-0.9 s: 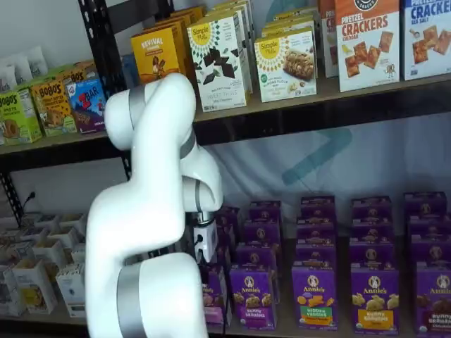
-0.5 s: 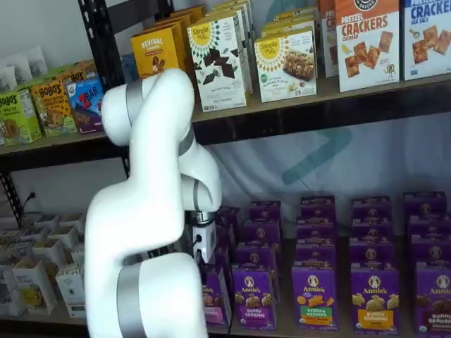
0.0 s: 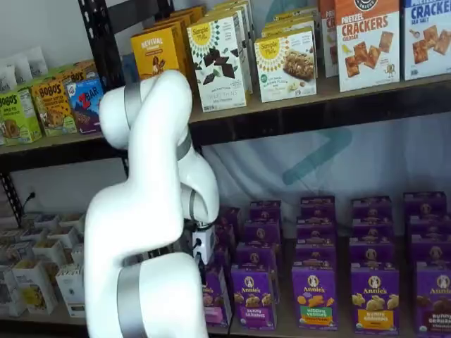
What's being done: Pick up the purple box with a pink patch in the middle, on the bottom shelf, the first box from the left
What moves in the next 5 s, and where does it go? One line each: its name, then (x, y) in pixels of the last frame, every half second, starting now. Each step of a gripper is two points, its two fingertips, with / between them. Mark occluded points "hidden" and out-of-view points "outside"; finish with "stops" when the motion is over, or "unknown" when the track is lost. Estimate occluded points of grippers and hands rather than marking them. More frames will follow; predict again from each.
gripper: (202, 281)/(210, 260) (204, 280)/(211, 259) (208, 282)/(215, 261) (210, 288)/(217, 268) (209, 292)/(216, 272) (208, 293)/(215, 275) (208, 293)/(214, 277) (207, 292)/(213, 276) (208, 289)/(212, 278) stops

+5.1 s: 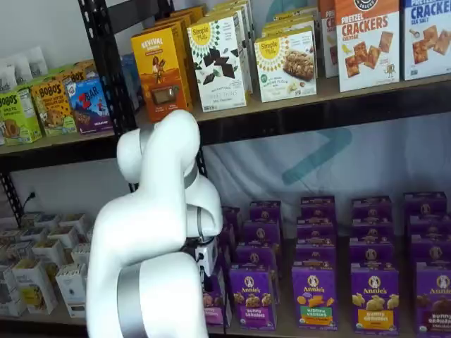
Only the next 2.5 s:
purple box with pink patch: (206, 296) (205, 297) (204, 297) (202, 298) (198, 299) (193, 301)
gripper: (208, 287)/(211, 279) (207, 288)/(210, 280) (206, 288)/(209, 280) (206, 288)/(209, 279) (203, 287)/(206, 278) (194, 287)/(198, 278)

